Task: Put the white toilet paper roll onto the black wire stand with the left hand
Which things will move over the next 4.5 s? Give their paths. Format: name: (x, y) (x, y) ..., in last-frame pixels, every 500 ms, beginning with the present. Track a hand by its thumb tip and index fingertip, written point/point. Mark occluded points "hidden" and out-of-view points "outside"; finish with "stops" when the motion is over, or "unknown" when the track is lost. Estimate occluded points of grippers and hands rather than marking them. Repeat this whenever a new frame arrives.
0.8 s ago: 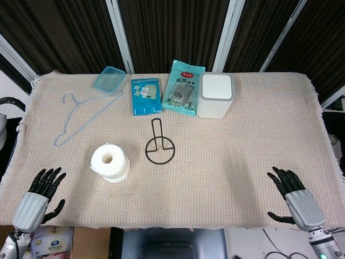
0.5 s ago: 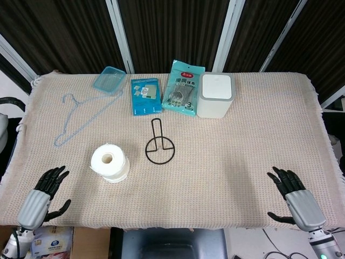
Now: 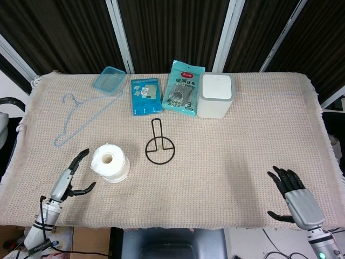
white toilet paper roll: (111, 163) (111, 163) (113, 162) (114, 161) (110, 147) (121, 121) (148, 105) (154, 112) (156, 117) (158, 134)
left robot hand: (95, 182)/(88, 151) (105, 178)/(98, 148) (110, 174)/(105, 145) (111, 172)/(107, 144) (106, 161)/(99, 129) (116, 139)/(105, 102) (144, 120)/(135, 84) (152, 125)/(145, 90) (153, 129)/(147, 92) (148, 137)/(141, 100)
right robot hand: (268, 212)/(268, 172) (269, 211)/(269, 171) (270, 210)/(270, 170) (270, 211)/(270, 171) (271, 212)/(271, 171) (273, 211)/(275, 170) (276, 208)/(279, 167) stops

